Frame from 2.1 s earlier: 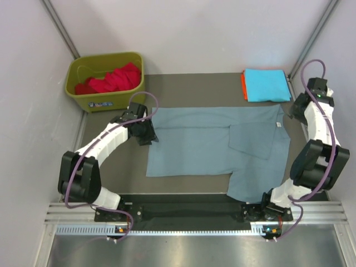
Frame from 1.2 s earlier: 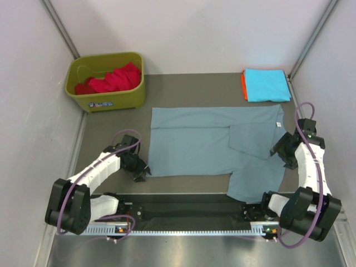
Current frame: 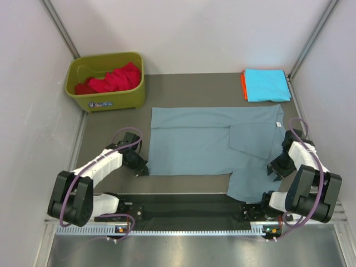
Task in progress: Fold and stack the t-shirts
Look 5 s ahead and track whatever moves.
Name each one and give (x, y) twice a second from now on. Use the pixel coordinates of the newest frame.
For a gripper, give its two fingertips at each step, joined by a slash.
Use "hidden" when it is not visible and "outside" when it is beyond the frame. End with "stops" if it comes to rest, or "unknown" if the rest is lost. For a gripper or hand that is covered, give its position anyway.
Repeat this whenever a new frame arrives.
grey-blue t-shirt: (224, 147) (224, 146) (224, 145) (224, 141) (224, 137) (224, 133) stops
robot's left gripper: (148, 174)/(148, 174) (146, 170)/(146, 170) (146, 171)/(146, 171) (146, 163)/(146, 163) (149, 147)/(149, 147) (151, 132)/(151, 132) (151, 129)/(151, 129) (156, 125)/(156, 125) (159, 125)/(159, 125) (159, 126)/(159, 126) (157, 134)/(157, 134)
robot's right gripper: (270, 176)/(275, 181) (272, 178)/(273, 179) (277, 173)/(277, 173) (279, 159)/(279, 159) (277, 139)/(277, 139) (273, 126)/(274, 127) (267, 127)/(275, 131) (283, 151)/(286, 154) (282, 154)/(285, 158) (282, 155)/(283, 156) (286, 158)/(286, 158)

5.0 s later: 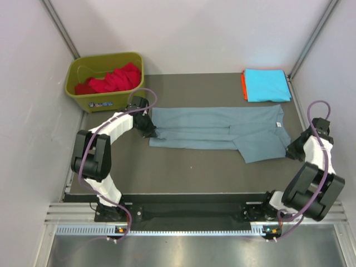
grey-blue t-shirt: (224, 131) (223, 131) (223, 133) (223, 133) (221, 131) (220, 130) (220, 129) (221, 131) (223, 132) (224, 139) (224, 140)
robot's left gripper: (156, 136)/(156, 136) (150, 141)/(150, 141) (146, 150)/(146, 150) (147, 151)/(147, 151) (152, 136)/(152, 136) (152, 130)/(152, 130) (151, 130)/(151, 130) (151, 133)/(151, 133) (147, 145)/(147, 145) (144, 161)/(144, 161) (144, 164)/(144, 164)
robot's right gripper: (288, 156)/(288, 156) (291, 151)/(291, 151) (295, 153)/(295, 153) (298, 151)/(298, 151) (293, 138)/(293, 138) (291, 126)/(291, 126) (290, 117)/(290, 117) (294, 128)/(294, 128) (304, 149)/(304, 149) (300, 172)/(300, 172) (299, 178)/(299, 178)

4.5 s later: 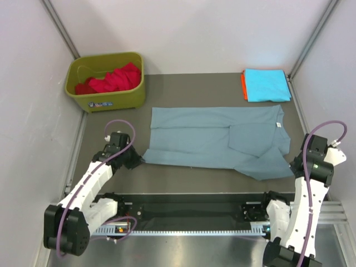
grey-blue t-shirt: (224, 140) (224, 140) (224, 141) (224, 141) (223, 134) (222, 132) (221, 130) stops
robot's left gripper: (144, 161)/(144, 161) (144, 164)/(144, 164) (144, 163)/(144, 163) (145, 158)/(145, 158) (149, 140)/(149, 140) (152, 135)/(152, 135) (152, 131)/(152, 131) stops
robot's right gripper: (300, 172)/(300, 172) (299, 178)/(299, 178) (298, 181)/(298, 181) (296, 173)/(296, 173) (292, 135)/(292, 135) (286, 117)/(286, 117) (281, 108)/(281, 108) (279, 107)/(279, 107) (277, 105)/(277, 105) (276, 104)/(276, 104) (273, 102)/(273, 102)

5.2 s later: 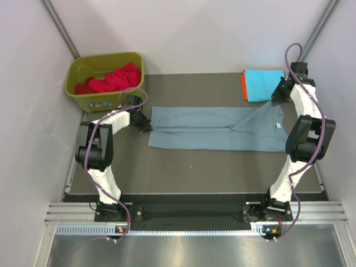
robot's left gripper: (151, 129)/(151, 129) (151, 130)/(151, 129) (147, 124)/(151, 121) (161, 128)/(162, 126) (160, 131)/(162, 130) (162, 125)/(166, 123) (167, 135)/(170, 133) (170, 134)/(173, 132) (170, 135)/(173, 133) (170, 136)/(173, 134) (169, 139)/(172, 137)
robot's right gripper: (272, 100)/(272, 100) (270, 101)/(270, 101) (271, 100)/(271, 100) (275, 101)/(275, 101) (273, 104)/(275, 105) (282, 123)/(291, 129) (283, 133)/(292, 138) (257, 117)/(265, 124) (258, 116)/(261, 119) (257, 119)/(258, 120) (256, 116)/(256, 116)

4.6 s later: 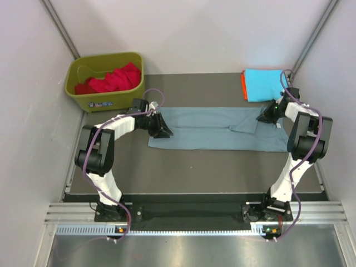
robot's left gripper: (170, 136)/(173, 134) (169, 140)/(172, 138) (170, 142)/(173, 140) (170, 142)/(173, 140) (170, 142)/(172, 140) (168, 142)/(171, 140) (166, 141)/(168, 140) (164, 142)/(166, 140) (161, 140)/(165, 137) (165, 139)/(168, 136) (164, 141)/(168, 138)
robot's right gripper: (257, 119)/(257, 120) (255, 110)/(255, 110) (253, 105)/(253, 105) (249, 99)/(249, 99) (250, 101)/(250, 101) (252, 108)/(258, 114) (275, 137)/(275, 137) (283, 145)/(283, 145) (264, 116)/(274, 123) (245, 111)/(252, 116) (245, 113)/(248, 115)

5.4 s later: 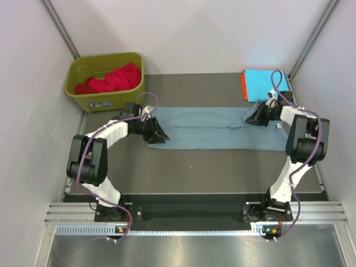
robot's left gripper: (166, 141)/(169, 139) (167, 142)/(171, 140) (169, 144)/(172, 141) (171, 142)/(174, 139) (199, 127)/(203, 125) (223, 130)/(226, 128) (226, 129)/(228, 127) (219, 136)/(222, 134) (210, 132)/(213, 130) (204, 133)/(208, 131) (211, 127)/(215, 125)
robot's right gripper: (246, 122)/(246, 122) (249, 128)/(249, 128) (251, 132)/(251, 132) (249, 136)/(251, 140) (268, 117)/(274, 124) (266, 119)/(268, 122) (267, 122)/(269, 126) (269, 121)/(269, 121) (275, 119)/(275, 119) (277, 119)/(279, 121) (265, 109)/(266, 110)

